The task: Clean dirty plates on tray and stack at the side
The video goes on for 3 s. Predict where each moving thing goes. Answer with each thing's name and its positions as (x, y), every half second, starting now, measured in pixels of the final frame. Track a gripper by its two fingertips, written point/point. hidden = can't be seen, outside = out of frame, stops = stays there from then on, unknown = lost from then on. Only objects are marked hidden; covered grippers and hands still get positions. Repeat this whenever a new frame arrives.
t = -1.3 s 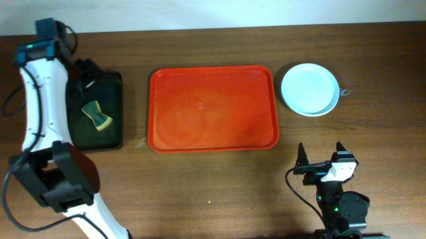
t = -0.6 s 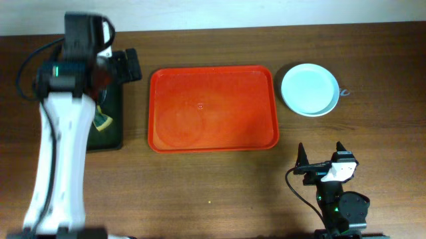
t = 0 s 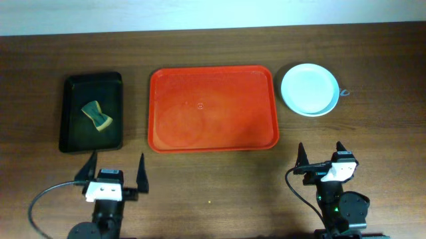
robot's left gripper: (97, 149)/(140, 152) (108, 150)/(145, 150) (104, 153)/(140, 149) stops

